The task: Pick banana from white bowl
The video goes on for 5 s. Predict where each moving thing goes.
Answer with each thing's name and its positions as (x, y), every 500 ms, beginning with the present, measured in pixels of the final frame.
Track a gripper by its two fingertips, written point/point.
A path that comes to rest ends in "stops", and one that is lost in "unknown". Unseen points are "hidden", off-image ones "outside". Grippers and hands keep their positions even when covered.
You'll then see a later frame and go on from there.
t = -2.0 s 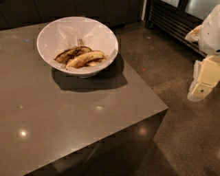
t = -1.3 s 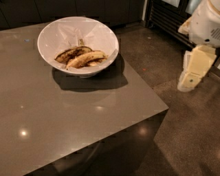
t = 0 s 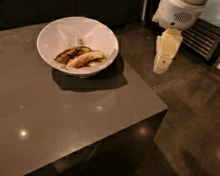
robot gripper: (159, 71)/(154, 20) (140, 58)/(134, 10) (129, 55)/(124, 9) (121, 54)/(116, 10) (112, 51)/(102, 8) (106, 50)/(96, 13) (102, 51)/(92, 18) (102, 55)/(95, 26) (102, 58)/(97, 36) (101, 59)/(97, 38) (100, 59)/(97, 42)

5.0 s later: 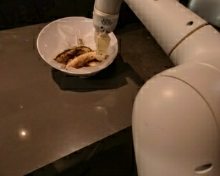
brown-spotted banana: (86, 58) (86, 58) (87, 57) (87, 57) (88, 56) (88, 55) (89, 53) (86, 50) (84, 46) (87, 42) (86, 42)
robot gripper: (100, 59)/(97, 42) (99, 60)/(97, 47) (98, 57)/(97, 49) (98, 56)/(97, 48) (98, 55)/(97, 46) (98, 54)/(97, 45) (99, 51)/(98, 42) (96, 47)/(94, 37) (95, 43)/(93, 32) (99, 41)/(97, 28) (99, 42)/(97, 28)

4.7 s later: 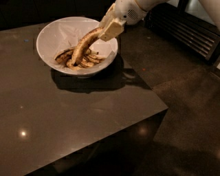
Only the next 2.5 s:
brown-spotted banana: (90, 40) (84, 43) (81, 45) (81, 46) (86, 51) (91, 57)
robot gripper: (102, 40)/(100, 27) (97, 42)/(96, 29) (95, 44)/(93, 30) (96, 45)/(95, 30) (102, 52)/(102, 35) (107, 58)/(108, 41)

